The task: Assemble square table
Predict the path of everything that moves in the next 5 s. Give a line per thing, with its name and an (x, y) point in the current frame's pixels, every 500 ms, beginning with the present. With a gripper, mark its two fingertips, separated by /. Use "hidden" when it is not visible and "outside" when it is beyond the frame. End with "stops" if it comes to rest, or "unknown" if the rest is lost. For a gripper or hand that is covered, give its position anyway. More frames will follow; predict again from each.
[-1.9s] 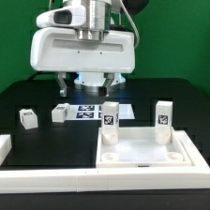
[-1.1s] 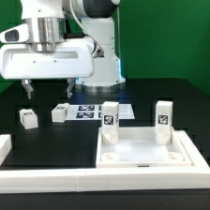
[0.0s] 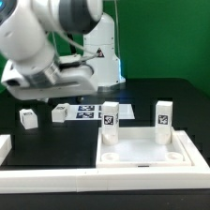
white table leg: (60, 113) (60, 113) (60, 113) (60, 113) (60, 113) (60, 106) (59, 93) (57, 75) (54, 72) (81, 62) (108, 74)
gripper: (52, 104)/(77, 102) (44, 108)/(68, 107) (53, 108)/(76, 108) (56, 108)/(71, 108) (59, 108)/(69, 108) (58, 102)/(68, 102) (57, 91)/(68, 90) (53, 76)/(65, 74) (51, 77)/(64, 76) (79, 68)/(95, 67) (119, 88)/(136, 86)

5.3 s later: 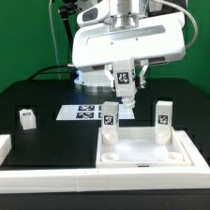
white table leg: (125, 81) (180, 114) (182, 121) (175, 125) (169, 128) (168, 131) (178, 130) (181, 126) (180, 127) (179, 129) (178, 131)
gripper: (120, 89)/(136, 87) (165, 115)/(182, 115) (173, 126)/(190, 126) (164, 131)/(181, 132) (154, 131)/(171, 132) (159, 137)/(177, 138) (165, 136)/(182, 137) (172, 126)/(189, 127) (169, 132)/(186, 133) stops

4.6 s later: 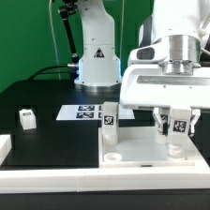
white table leg: (179, 129) (178, 131) (178, 132) (178, 132) (178, 131) (177, 125) (174, 122) (174, 125) (176, 128) (179, 129) (179, 130)
gripper: (168, 133)/(185, 134) (168, 133)/(185, 134) (158, 133)/(195, 135) (158, 133)/(195, 135) (164, 133)/(190, 134) (169, 126)/(185, 127) (163, 127)/(180, 128) (164, 128)/(181, 128) (164, 131)/(181, 131) (169, 131)/(186, 131) (166, 132)/(183, 132)

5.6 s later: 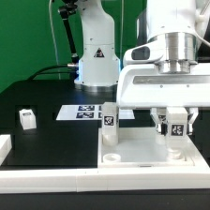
white table leg: (177, 132) (176, 131) (175, 132) (178, 136) (178, 139) stops
gripper: (166, 133)/(183, 133) (166, 133)/(183, 133) (164, 133)/(181, 133) (168, 137)/(184, 137) (162, 140)/(191, 140) (158, 139)/(195, 139) (167, 108)/(206, 105) (166, 109)/(205, 107) (166, 110)/(205, 107) (169, 108)/(207, 106) (157, 109)/(196, 107)

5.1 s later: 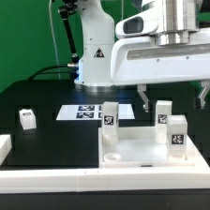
gripper: (154, 110)/(194, 108) (156, 116)/(197, 114) (146, 125)/(187, 124) (153, 129)/(193, 128) (159, 133)/(191, 132) (165, 133)/(183, 133) (163, 133)/(178, 135) (162, 132)/(171, 136) (165, 131)/(170, 135) (160, 126)/(187, 134) (162, 125)/(201, 130)

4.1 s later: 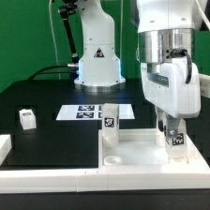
white table leg: (176, 139) (176, 140) (176, 140) (177, 141) (177, 141) (177, 141) (180, 142) stops
gripper: (165, 131)/(170, 135) (158, 126)/(188, 135) (162, 125)/(202, 129) (172, 127)/(189, 129) (172, 126)/(185, 130) (175, 126)/(178, 131) (163, 124)/(191, 130) (161, 132)/(201, 136) (169, 134)/(191, 137) (167, 134)/(177, 139) (172, 133)/(174, 139)

